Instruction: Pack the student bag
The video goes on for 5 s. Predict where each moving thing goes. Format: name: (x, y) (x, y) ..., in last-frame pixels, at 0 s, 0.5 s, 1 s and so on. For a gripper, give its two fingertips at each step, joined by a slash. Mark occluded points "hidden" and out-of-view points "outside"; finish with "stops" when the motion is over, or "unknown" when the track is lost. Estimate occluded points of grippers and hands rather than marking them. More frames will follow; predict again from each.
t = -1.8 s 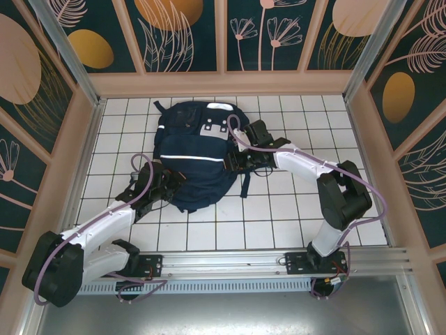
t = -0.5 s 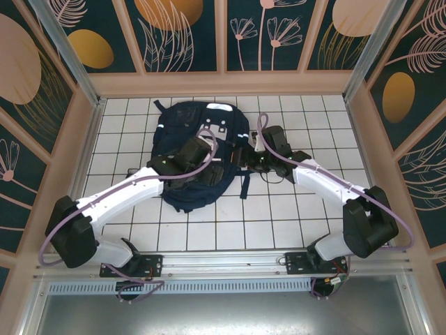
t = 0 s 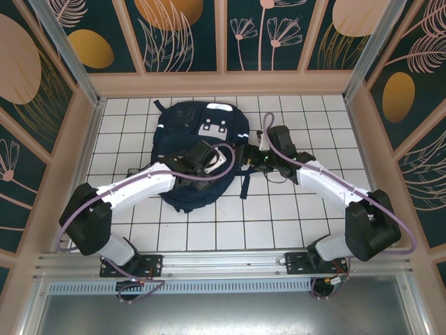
navy backpack: (199, 154) (198, 153) (197, 153) (197, 153) (197, 152) (196, 152) (197, 152) (199, 154) (201, 154) (202, 154) (208, 156)
left gripper: (210, 184)/(201, 190) (206, 176)/(202, 179) (205, 175)/(202, 178) (205, 175)/(201, 178) (204, 175)/(201, 178) (204, 175)/(200, 178) (207, 170)/(203, 175) (210, 160)/(204, 172) (168, 147)/(168, 156) (173, 149)/(171, 153) (174, 150)/(172, 154)
right gripper: (236, 149)/(236, 161) (234, 154)/(233, 162) (232, 154)/(232, 162) (231, 155)/(232, 163) (230, 156)/(232, 163) (229, 155)/(231, 162) (226, 159)/(227, 167) (224, 163)/(226, 172) (231, 162)/(233, 171) (231, 169)/(232, 174) (224, 179)/(226, 184)

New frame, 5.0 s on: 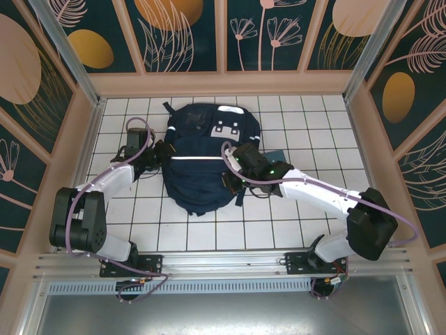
left gripper: (174, 150)/(172, 154) (170, 150)/(168, 154) (166, 151)/(164, 154) (169, 153)/(169, 160) (175, 160)/(175, 170) (182, 168)/(180, 181) (184, 170)/(182, 182) (181, 170)/(180, 180) (177, 168)/(177, 174) (177, 160)/(177, 168) (179, 154)/(181, 165)
right gripper: (224, 179)/(226, 184) (195, 179)/(197, 183) (166, 179)/(169, 183) (211, 167)/(211, 174) (231, 160)/(229, 168) (236, 155)/(234, 161) (237, 154)/(236, 159) (237, 154)/(236, 158) (241, 147)/(239, 153) (259, 142)/(256, 149) (265, 151)/(262, 156)

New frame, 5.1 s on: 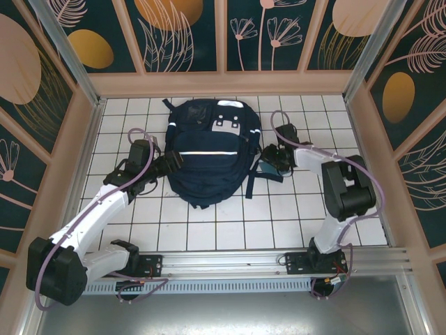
teal wallet: (273, 165) (288, 193) (286, 195) (270, 201) (269, 201) (265, 199) (265, 199) (265, 199) (265, 188) (253, 164) (251, 159)
left gripper: (180, 154)/(182, 165) (182, 154)/(183, 164) (183, 154)/(184, 164) (186, 153)/(188, 164) (203, 159)/(204, 171) (250, 179)/(251, 190) (266, 191)/(264, 200) (262, 197)/(261, 204) (260, 186)/(259, 194) (248, 167)/(246, 171) (246, 160)/(245, 165)
right gripper: (263, 154)/(261, 159) (276, 177)/(278, 184) (278, 177)/(280, 184) (258, 183)/(260, 190) (268, 188)/(268, 196) (268, 193)/(275, 204) (269, 193)/(276, 202) (268, 195)/(275, 203) (267, 178)/(272, 187) (256, 161)/(258, 166) (253, 160)/(255, 163)

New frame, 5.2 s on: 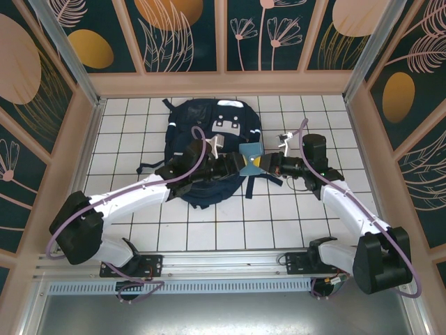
navy backpack: (212, 151) (212, 151) (212, 151) (212, 151) (212, 151) (213, 150) (217, 146) stops
teal wallet: (252, 159) (261, 161) (261, 161) (261, 161) (254, 163) (234, 163) (237, 148) (236, 145) hidden hidden hidden
left gripper: (247, 159)/(245, 164) (230, 164)/(226, 179) (219, 180)/(210, 187) (220, 174)/(211, 180) (215, 160)/(211, 163) (219, 155)/(216, 158) (220, 157)/(217, 160) (218, 159)/(215, 162) (223, 147)/(220, 150) (222, 146)/(219, 149) (219, 150)/(216, 155)
right gripper: (253, 161)/(255, 164) (261, 162)/(263, 165) (261, 162)/(263, 165) (261, 162)/(263, 165) (255, 163)/(256, 167) (235, 162)/(236, 165) (241, 145)/(242, 149) (242, 142)/(243, 146) (236, 141)/(236, 145) (235, 144)/(239, 155) (242, 148)/(250, 165)

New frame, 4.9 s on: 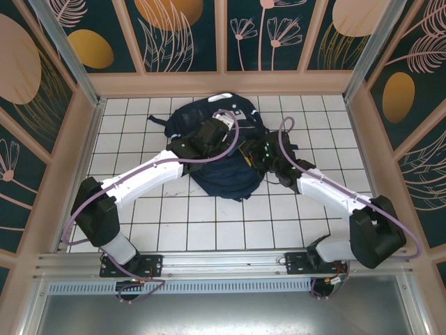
left gripper: (223, 148)/(220, 151) (205, 158)/(203, 171) (205, 162)/(202, 176) (204, 167)/(202, 181) (204, 168)/(202, 181) (203, 168)/(201, 180) (202, 169)/(200, 182) (202, 170)/(201, 182) (206, 172)/(204, 183) (217, 172)/(217, 182) (209, 162)/(212, 173)
right gripper: (240, 147)/(248, 164) (249, 154)/(260, 167) (242, 155)/(254, 168) (235, 157)/(248, 170) (230, 156)/(243, 169) (225, 154)/(238, 166) (224, 153)/(235, 165) (222, 153)/(231, 162) (220, 152)/(228, 161) (221, 155)/(228, 163) (222, 165)/(226, 172)

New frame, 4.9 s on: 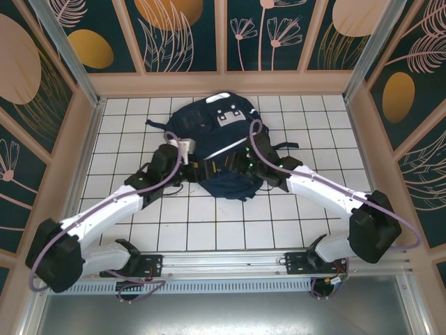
navy backpack: (220, 144) (220, 144) (220, 144) (220, 144) (220, 144) (220, 144) (217, 147) (220, 152) (221, 154) (222, 152) (220, 151)
left gripper: (214, 163)/(216, 174) (191, 158)/(196, 168) (192, 157)/(197, 167) (195, 159)/(198, 167) (198, 161)/(199, 166) (199, 161)/(199, 165) (196, 154)/(195, 158) (191, 151)/(190, 155) (190, 150)/(189, 153) stops
right gripper: (226, 162)/(230, 170) (208, 178)/(212, 183) (211, 181)/(216, 184) (212, 181)/(216, 185) (213, 182)/(217, 185) (220, 184)/(224, 186) (251, 163)/(254, 165) (247, 177)/(250, 179) (249, 179)/(253, 182) (256, 169)/(260, 172) (258, 154)/(263, 159)

